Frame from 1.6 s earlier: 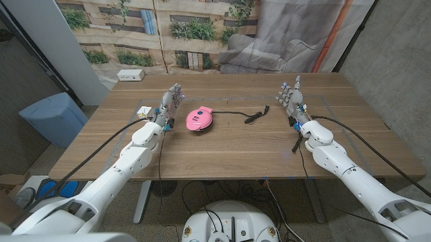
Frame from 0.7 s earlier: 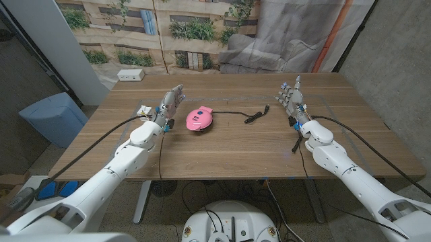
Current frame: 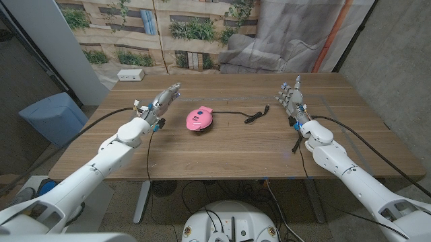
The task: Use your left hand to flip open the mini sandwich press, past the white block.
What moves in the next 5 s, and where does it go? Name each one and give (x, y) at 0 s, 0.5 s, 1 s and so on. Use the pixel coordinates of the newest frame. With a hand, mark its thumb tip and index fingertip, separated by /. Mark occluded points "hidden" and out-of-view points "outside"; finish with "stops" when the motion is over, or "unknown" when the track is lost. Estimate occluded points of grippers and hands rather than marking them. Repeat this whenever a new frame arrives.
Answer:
left robot hand: (178, 89)/(180, 83) (180, 95)/(180, 85) (181, 100)/(181, 87) (182, 106)/(183, 90) (184, 114)/(186, 94) (185, 121)/(190, 99) (186, 126)/(192, 101) (187, 129)/(193, 104) (188, 131)/(194, 106) (190, 132)/(196, 109) (191, 134)/(197, 112)

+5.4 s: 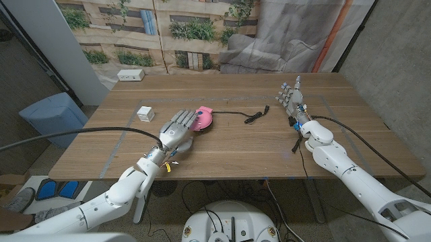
left robot hand: (193, 136)/(198, 114) (195, 136)/(200, 113) (196, 134)/(201, 112) (196, 132)/(202, 112) (195, 131)/(203, 112) (194, 130)/(202, 112) (193, 128)/(201, 110) (193, 125)/(201, 107) (193, 121)/(200, 104) (193, 119)/(201, 101) (195, 117)/(203, 97)

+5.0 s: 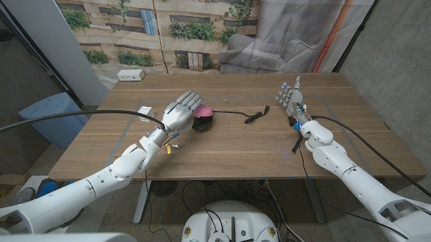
pink mini sandwich press: (200, 118) (200, 117) (200, 117) (200, 116) (200, 115) (201, 113) (201, 112) (201, 111) (202, 110) stops
left robot hand: (195, 117)/(203, 97) (194, 115)/(202, 95) (195, 113)/(204, 92) (196, 110)/(205, 91) (196, 106)/(204, 87) (197, 102)/(205, 83) (201, 99)/(208, 82) (204, 97)/(210, 81) (206, 96)/(213, 81) (208, 96)/(216, 80) (211, 95)/(218, 79)

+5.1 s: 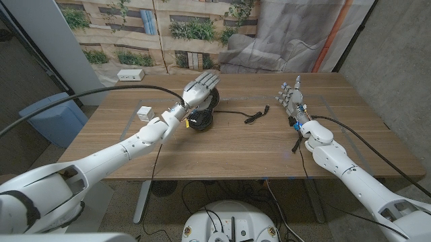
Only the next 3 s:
left robot hand: (212, 95)/(219, 79) (209, 95)/(214, 79) (205, 96)/(209, 78) (201, 96)/(204, 77) (197, 94)/(195, 75) (192, 92)/(185, 78) (186, 91)/(176, 80)

